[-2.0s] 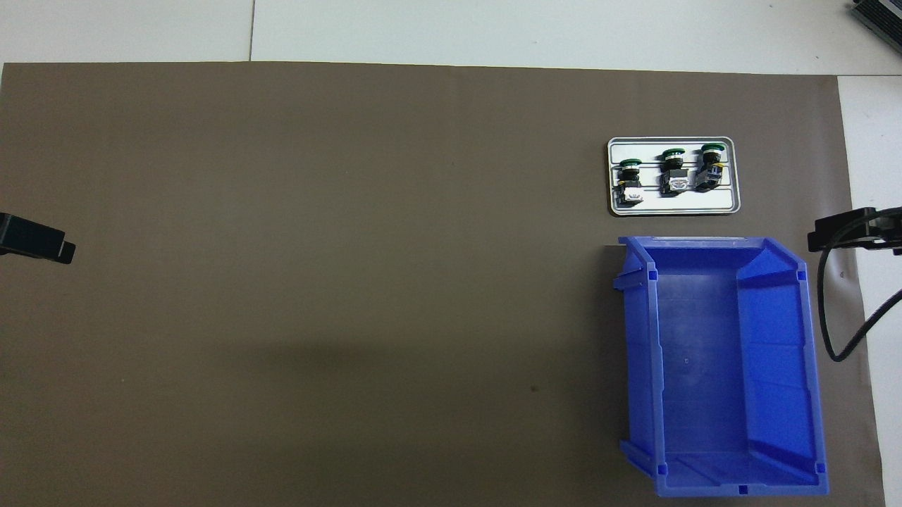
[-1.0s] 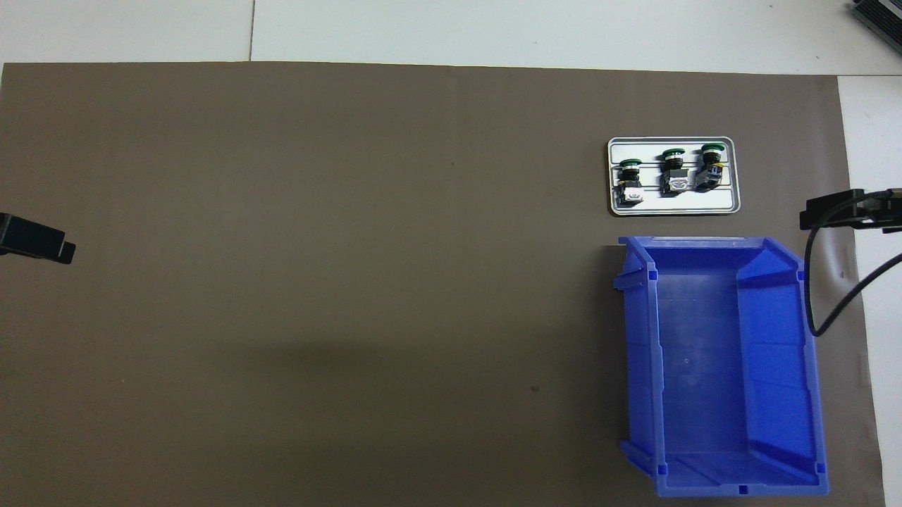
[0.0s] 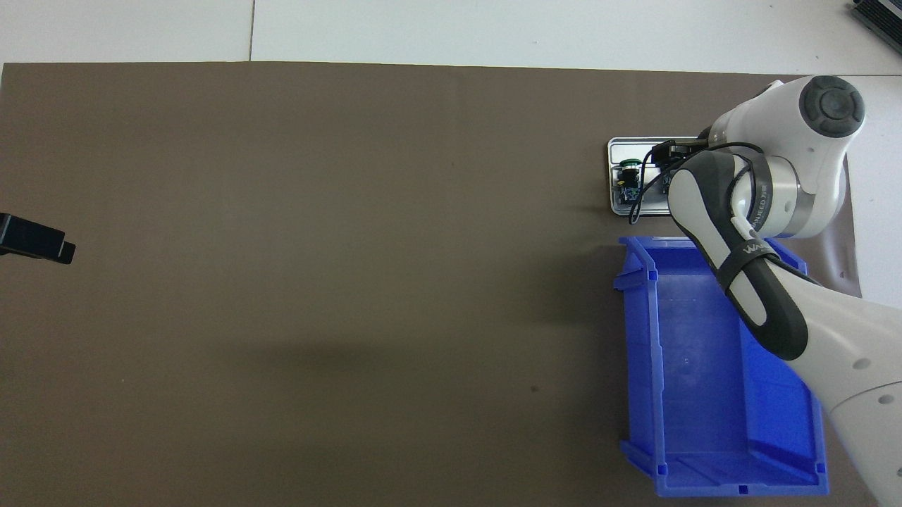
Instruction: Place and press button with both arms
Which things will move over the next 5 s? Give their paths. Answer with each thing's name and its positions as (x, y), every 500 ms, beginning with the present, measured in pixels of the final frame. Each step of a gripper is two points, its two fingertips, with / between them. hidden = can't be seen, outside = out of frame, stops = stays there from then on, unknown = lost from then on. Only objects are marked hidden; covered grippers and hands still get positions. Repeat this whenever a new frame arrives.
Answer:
green push button: hidden hidden (669, 168) (648, 152) (627, 137) (616, 128) hidden (430, 259) stops
robot's right gripper: (709, 162)/(659, 160) (699, 166)/(651, 165) (683, 174)/(656, 173) (681, 157)/(660, 154) (677, 127)/(659, 113) (552, 159)/(542, 135) (454, 244)/(453, 221) (429, 271)/(429, 250) (431, 282)/(431, 254) (452, 255)/(446, 203) (567, 203)/(540, 149)

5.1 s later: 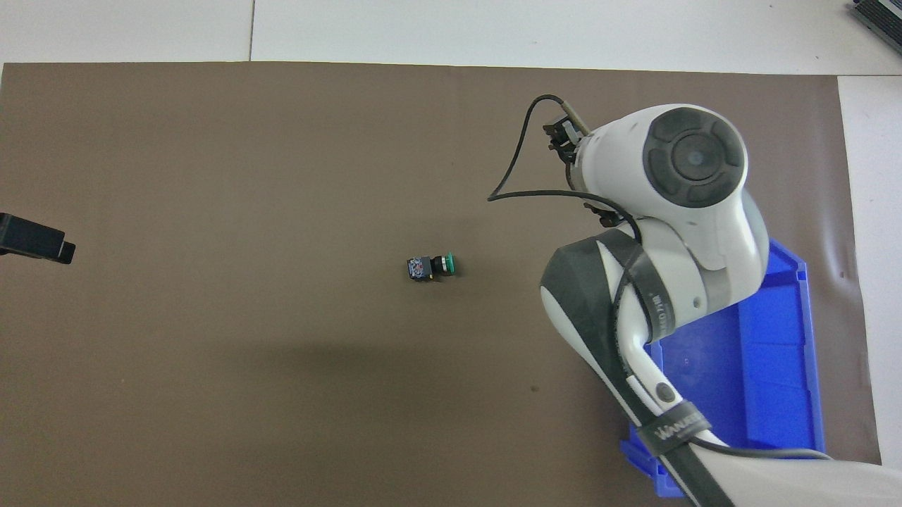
robot's left gripper: (62, 252)/outside (63, 267)/outside (59, 285)/outside (158, 220)/(84, 190) (284, 243)/(236, 192) (390, 261)/(364, 206) (423, 276)/(405, 221) (449, 285)/(434, 234) (461, 287)/(446, 240) stops
robot's right gripper: (589, 199)/(558, 146) (756, 227)/(692, 198) (883, 232)/(808, 215) outside/(839, 226) outside/(830, 234) outside/(831, 235) outside/(820, 236) outside/(822, 236) outside/(824, 236) outside/(824, 236) (900, 245)/(817, 236)

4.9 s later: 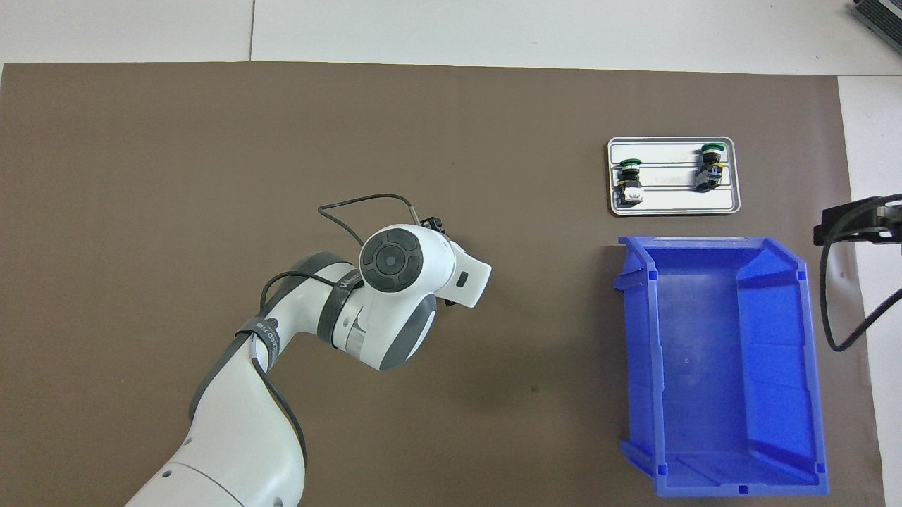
green push button: hidden hidden hidden hidden hidden (335, 232) (326, 233) (331, 239) (347, 245) (357, 258) (356, 273)
robot's left gripper: (462, 280)/(446, 239) (460, 277)/(447, 242) (456, 268)/(448, 248) (449, 255)/(439, 234) (389, 239)/(379, 219) (354, 236)/(345, 217) (344, 236)/(335, 219) (337, 238)/(327, 219) (360, 247)/(350, 228) (367, 257)/(356, 238) (370, 281)/(361, 261)

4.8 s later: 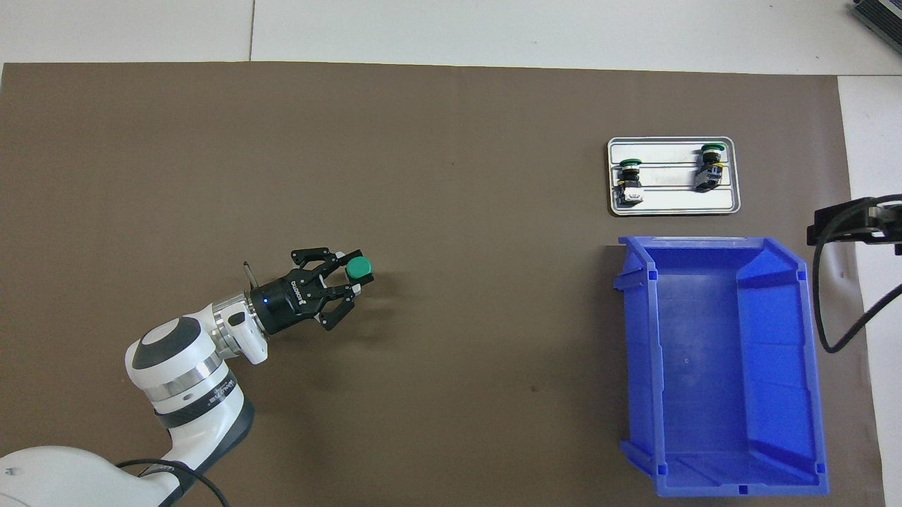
green push button: (359, 270) (353, 276) (346, 282) (346, 284) (349, 283) (369, 283) (366, 290) (362, 297) stops
robot's left gripper: (370, 272)/(360, 252) (368, 287)/(358, 267) (358, 286)/(348, 267) (352, 283)/(341, 264) (359, 283)/(349, 264) (380, 283)/(369, 263) (379, 293)/(368, 274) (375, 295)/(362, 274) (374, 298)/(358, 271) (365, 291)/(348, 264) (348, 283)/(333, 256)

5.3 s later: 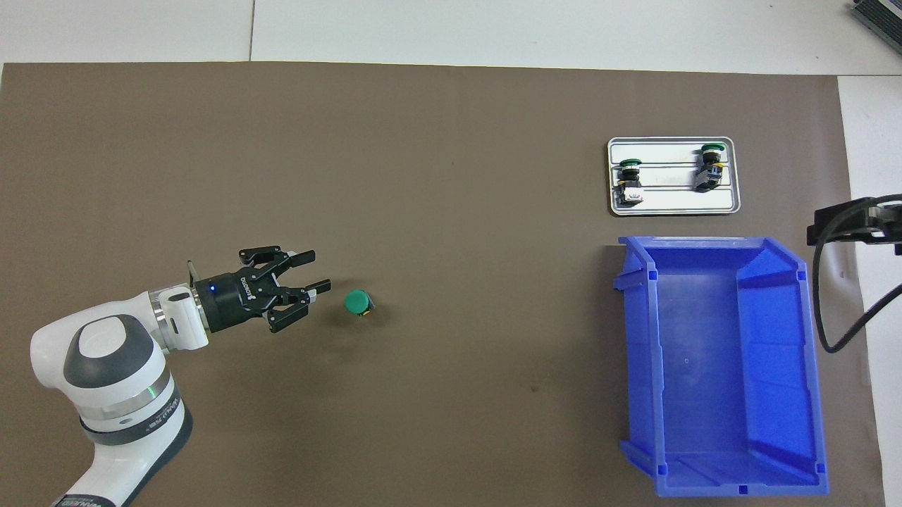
robot's left gripper: (326, 279)/(311, 253) (296, 263)/(281, 238) (276, 259)/(259, 236) (278, 266)/(259, 250) (297, 273)/(297, 273) (334, 294)/(333, 294) (354, 294)/(354, 294) (363, 296)/(363, 296) (363, 297)/(362, 297) (350, 289)/(336, 286) (290, 273)/(234, 264)
robot's right gripper: (897, 245)/(814, 236) (897, 245)/(814, 236) (897, 245)/(814, 236) (897, 245)/(814, 236) (897, 245)/(814, 236) (897, 245)/(814, 236) (897, 245)/(814, 236) (897, 245)/(814, 236) (897, 245)/(814, 236) (897, 245)/(814, 236) (864, 238)/(783, 233)

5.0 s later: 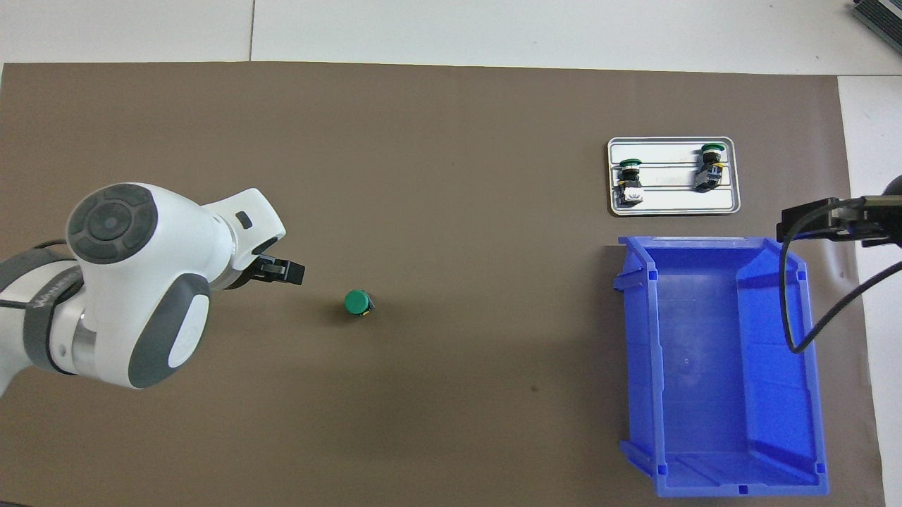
robot's left gripper: (291, 273)/(235, 264) (202, 232)/(135, 224) (143, 226)/(62, 217) (123, 239)/(40, 233) (117, 231)/(34, 226) (103, 225)/(18, 220) (83, 231)/outside (89, 236)/(4, 230) (86, 239)/(2, 234) stops
robot's right gripper: (864, 238)/(784, 233) (745, 238)/(672, 233) (549, 236)/(485, 227) (433, 264)/(374, 264) (387, 282)/(332, 295) (380, 293)/(331, 311) (384, 299)/(338, 317) (375, 301)/(348, 313) (370, 301)/(353, 309) (368, 298)/(352, 305) (415, 247)/(396, 252)

